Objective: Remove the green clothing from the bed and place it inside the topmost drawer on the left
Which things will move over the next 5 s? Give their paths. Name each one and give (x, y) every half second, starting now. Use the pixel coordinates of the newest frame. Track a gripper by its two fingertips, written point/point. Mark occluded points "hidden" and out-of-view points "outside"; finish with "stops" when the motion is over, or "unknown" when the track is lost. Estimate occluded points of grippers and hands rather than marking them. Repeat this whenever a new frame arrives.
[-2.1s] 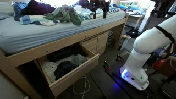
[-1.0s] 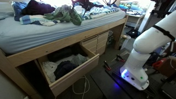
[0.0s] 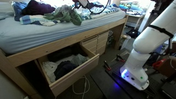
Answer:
gripper: (72, 9)/(64, 0) (74, 7)/outside (78, 10)/(73, 1) (78, 9)/(73, 1) (78, 10)/(73, 1) (76, 10)/(70, 2) (77, 10)/(72, 2) (75, 14)/(69, 8) (70, 15)/(68, 13) (67, 13)/(66, 12) (62, 8)/(61, 7)

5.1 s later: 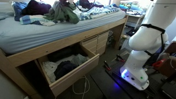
green clothing: (62, 13) (63, 12) (63, 12) (63, 11) (64, 13) (66, 16) (67, 20) (71, 32) (76, 46) (70, 39) (67, 35)
gripper: (61, 5)/(60, 4) outside outside outside outside (65, 0)/outside (65, 3)/(63, 3) (69, 16)/(67, 15) (75, 28)/(73, 27) (70, 19)/(68, 19) (65, 12)/(63, 12)

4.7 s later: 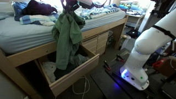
green clothing: (68, 36) (67, 35) (66, 45) (66, 54) (67, 59) (67, 60) stops
gripper: (67, 14)/(65, 14) (64, 15)/(63, 14) (64, 28)/(63, 28) (64, 39)/(63, 39) (67, 47)/(66, 47) (71, 49)/(69, 49) (70, 48)/(69, 48) (72, 46)/(70, 46) (73, 53)/(72, 53) (73, 57)/(72, 57) (73, 58)/(72, 58)

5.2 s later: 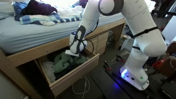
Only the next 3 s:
gripper: (73, 58)/(72, 58) (75, 53)/(70, 52) (76, 47)/(68, 47) (76, 46)/(66, 45) (80, 41)/(70, 42) (84, 31)/(74, 34) (88, 23)/(80, 25)

